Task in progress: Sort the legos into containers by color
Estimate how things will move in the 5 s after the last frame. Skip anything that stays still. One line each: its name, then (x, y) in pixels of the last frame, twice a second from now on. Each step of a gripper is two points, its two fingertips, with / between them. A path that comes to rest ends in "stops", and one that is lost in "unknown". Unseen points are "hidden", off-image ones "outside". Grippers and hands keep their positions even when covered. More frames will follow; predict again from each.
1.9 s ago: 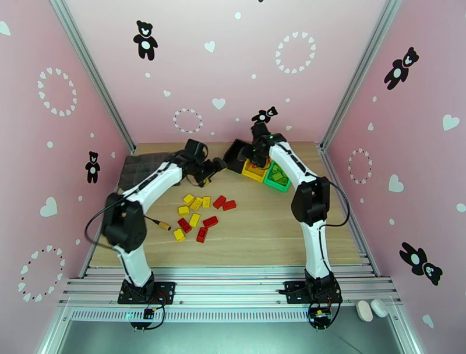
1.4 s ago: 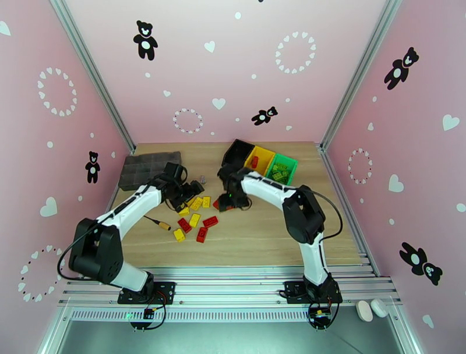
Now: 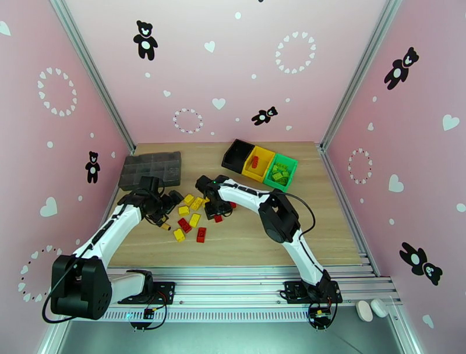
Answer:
red lego brick: (217, 216) (219, 208) (227, 196) (252, 171) hidden hidden hidden hidden hidden hidden hidden
red lego brick: (201, 235) (201, 235) (201, 235) (201, 235) (201, 235) (201, 235) (201, 234) (201, 234) (209, 228) (228, 224) (240, 226)
left gripper: (165, 223)/(179, 206) (175, 219)/(190, 202) (191, 210)/(206, 194) (215, 190)/(230, 176) (206, 202)/(222, 191) (197, 214)/(213, 207) (191, 224)/(207, 221) (194, 230)/(206, 228) (204, 228)/(214, 227) (217, 223)/(232, 221) (213, 224)/(232, 222)
right gripper: (212, 218)/(221, 215) (215, 209)/(224, 207) (223, 196)/(233, 196) (247, 171)/(256, 175) (242, 180)/(253, 183) (237, 189)/(250, 192) (235, 197)/(249, 199) (240, 201)/(253, 203) (246, 204)/(260, 207) (254, 205)/(268, 209) (255, 207)/(269, 212)

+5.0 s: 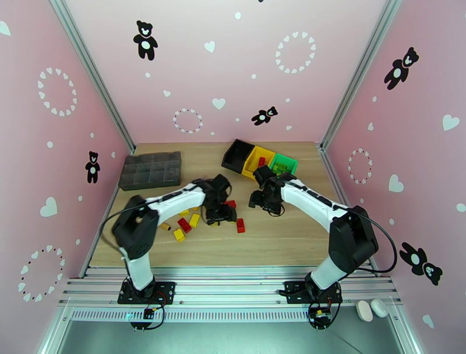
red lego brick: (240, 226) (240, 226) (240, 226) (247, 202) (254, 177) (254, 169) stops
left gripper: (213, 224)/(232, 222) (189, 220)/(205, 213) (189, 221)/(206, 214) (206, 202)/(222, 193) (222, 184)/(238, 172) (228, 177)/(243, 164) (217, 178)/(233, 165) (204, 187)/(221, 175) (195, 198)/(211, 185) (186, 208)/(201, 196) (189, 205)/(206, 192)
right gripper: (255, 207)/(269, 212) (232, 224)/(247, 224) (235, 225)/(245, 224) (243, 200)/(252, 201) (250, 174)/(259, 179) (253, 162)/(263, 168) (251, 159)/(262, 167) (242, 174)/(254, 178) (232, 190)/(246, 191) (223, 207)/(238, 204) (226, 203)/(242, 202)

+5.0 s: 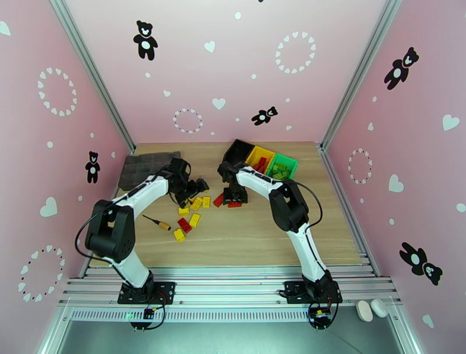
red lego brick: (234, 204) (251, 181) (260, 165) (257, 161) (257, 162) hidden (257, 161) stops
left gripper: (189, 205)/(206, 192) (214, 189)/(229, 175) (229, 178)/(243, 163) (224, 177)/(240, 164) (213, 185)/(229, 176) (207, 196)/(224, 189) (208, 204)/(226, 196) (219, 208)/(235, 200) (186, 209)/(202, 197) stops
right gripper: (226, 203)/(242, 202) (245, 179)/(258, 182) (257, 160)/(269, 167) (256, 154)/(268, 162) (248, 170)/(261, 177) (246, 193)/(260, 198) (250, 196)/(264, 201) (248, 197)/(261, 202) (226, 200)/(240, 200) (222, 204)/(235, 201) (224, 203)/(234, 201)

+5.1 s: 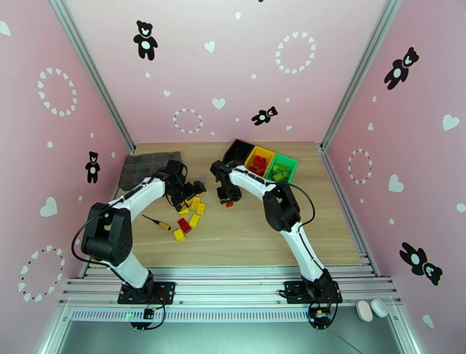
red lego brick: (229, 201) (237, 191) (256, 172) (259, 165) (259, 165) (260, 165) (261, 165) (261, 165) (261, 165) hidden hidden
yellow lego brick: (179, 235) (179, 235) (179, 235) (179, 235) (179, 235) (179, 235) (179, 235) (179, 236) (179, 237) (190, 218) (208, 187)
left gripper: (186, 208)/(202, 195) (202, 194)/(218, 179) (225, 180)/(240, 166) (227, 179)/(242, 165) (205, 188)/(221, 179) (187, 208)/(203, 201) (177, 224)/(192, 218) (175, 231)/(189, 224) (174, 237)/(185, 231) (185, 221)/(194, 215) (204, 190)/(210, 184)
right gripper: (224, 202)/(234, 201) (233, 190)/(242, 191) (252, 169)/(261, 174) (255, 159)/(267, 166) (249, 162)/(260, 170) (234, 184)/(246, 186) (224, 199)/(237, 198) (224, 200)/(237, 199) (224, 200)/(237, 199) (229, 195)/(242, 196) (239, 185)/(251, 189)

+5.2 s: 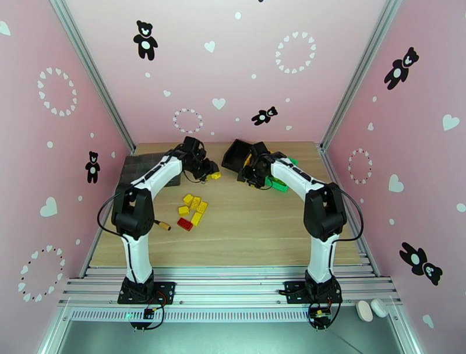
yellow lego brick: (215, 175) (228, 165) (235, 160) (236, 160) hidden hidden (236, 160) stops
yellow lego brick: (196, 219) (196, 219) (196, 219) (196, 219) (196, 219) (196, 219) (196, 219) (198, 215) (211, 195) (223, 174) (232, 160)
left gripper: (212, 178)/(217, 171) (221, 168)/(230, 156) (223, 163)/(234, 149) (212, 165)/(226, 155) (190, 202)/(206, 198) (186, 215)/(202, 212) (188, 219)/(201, 218) (193, 216)/(203, 215) (206, 197)/(214, 193) (219, 177)/(226, 171) (229, 162)/(234, 156)
right gripper: (242, 181)/(255, 186) (247, 180)/(260, 186) (249, 180)/(261, 187) (245, 181)/(258, 187) (232, 193)/(245, 196) (226, 202)/(240, 204) (224, 208)/(237, 210) (225, 206)/(239, 209) (233, 193)/(245, 199) (240, 181)/(252, 189) (247, 177)/(258, 186)

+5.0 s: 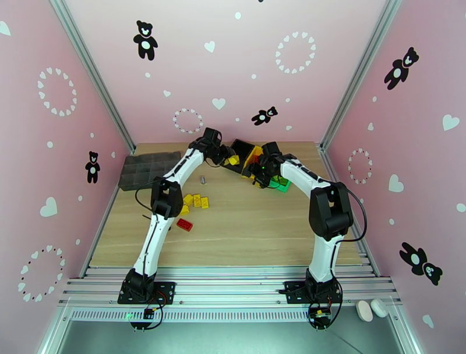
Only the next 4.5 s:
yellow rounded lego brick: (183, 210) (183, 210) (183, 210) (183, 210) (183, 210) (185, 211) (189, 203) (201, 188) (223, 167) (232, 157)
left gripper: (229, 162)/(234, 156) (227, 164)/(238, 152) (210, 175)/(224, 165) (187, 197)/(202, 189) (177, 212)/(190, 205) (181, 213)/(189, 208) (184, 205)/(193, 200) (197, 191)/(204, 184) (218, 170)/(225, 163) (228, 161)/(235, 149)
right gripper: (247, 177)/(258, 186) (247, 178)/(258, 187) (239, 184)/(252, 190) (225, 193)/(240, 195) (218, 202)/(232, 201) (218, 202)/(233, 201) (220, 193)/(235, 194) (228, 177)/(242, 182) (245, 176)/(258, 183) (252, 179)/(264, 186)

